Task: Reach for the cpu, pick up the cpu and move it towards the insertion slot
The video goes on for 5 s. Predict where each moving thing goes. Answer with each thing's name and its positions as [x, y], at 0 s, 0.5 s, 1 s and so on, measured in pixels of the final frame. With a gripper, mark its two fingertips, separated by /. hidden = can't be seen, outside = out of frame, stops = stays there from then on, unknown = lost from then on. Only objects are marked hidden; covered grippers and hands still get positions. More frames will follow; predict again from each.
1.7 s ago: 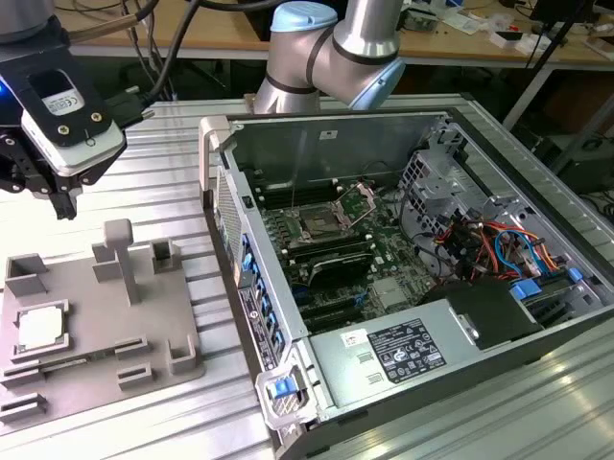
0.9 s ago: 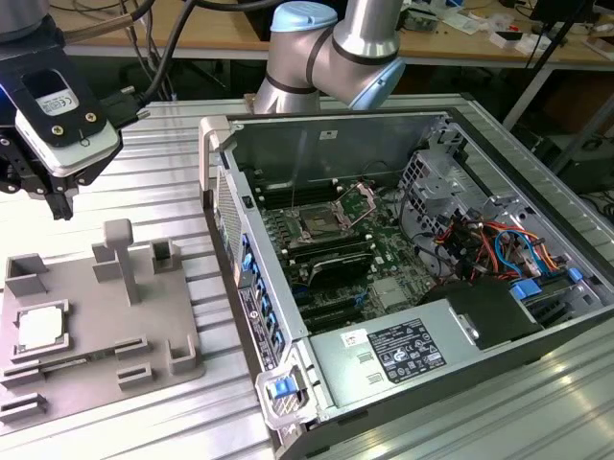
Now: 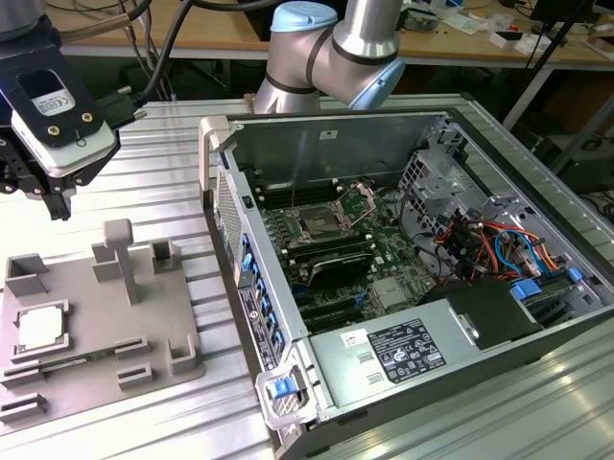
gripper: [65, 216]/[64, 216] [64, 216]/[63, 216] [63, 216]/[62, 216] [61, 216]/[61, 216] [60, 217]/[59, 217] [57, 217]/[57, 217] [55, 217]/[54, 218] [53, 218]/[53, 218] [52, 218]/[51, 218] [45, 220]/[44, 220] [42, 221]/[42, 221]

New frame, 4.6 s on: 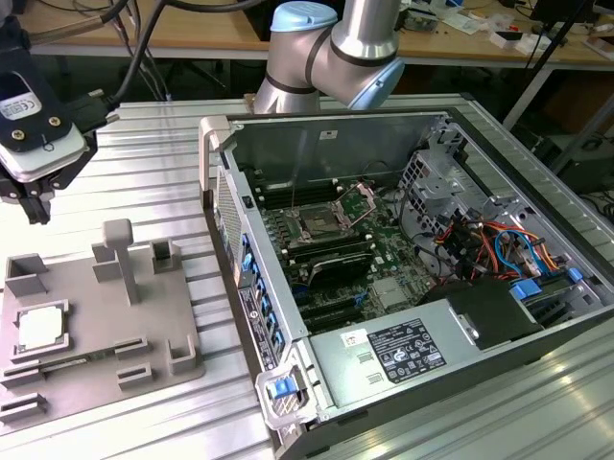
gripper: [44, 220]/[44, 220] [42, 221]/[41, 221] [37, 222]/[37, 222] [33, 223]/[32, 223] [29, 224]/[29, 224] [28, 225]/[27, 225] [27, 225]/[26, 225] [23, 226]/[22, 226] stops

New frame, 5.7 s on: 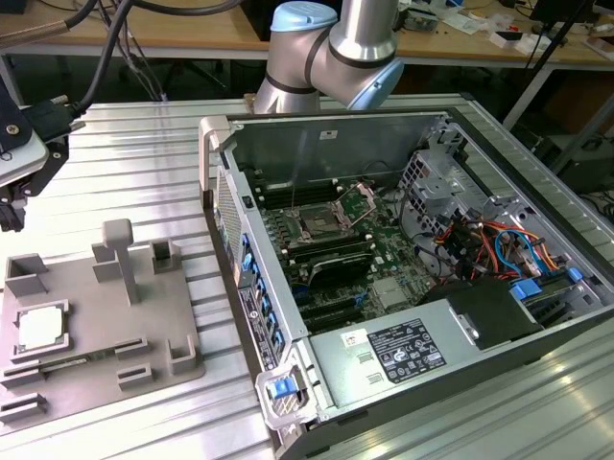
gripper: [19, 228]/[18, 228] [34, 225]/[3, 230] [49, 221]/outside [52, 221]/outside [52, 221]/outside [50, 225]/outside [49, 226]/outside stops

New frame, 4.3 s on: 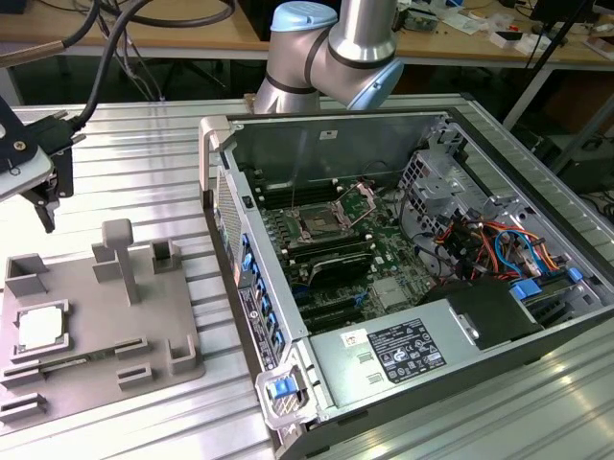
gripper: [50, 228]/outside [50, 229]/outside [51, 231]/outside [51, 232]/outside [52, 233]/outside [53, 235]/outside [53, 236]/outside [54, 237]/outside [55, 239]/outside [56, 241]/outside [58, 244]/outside

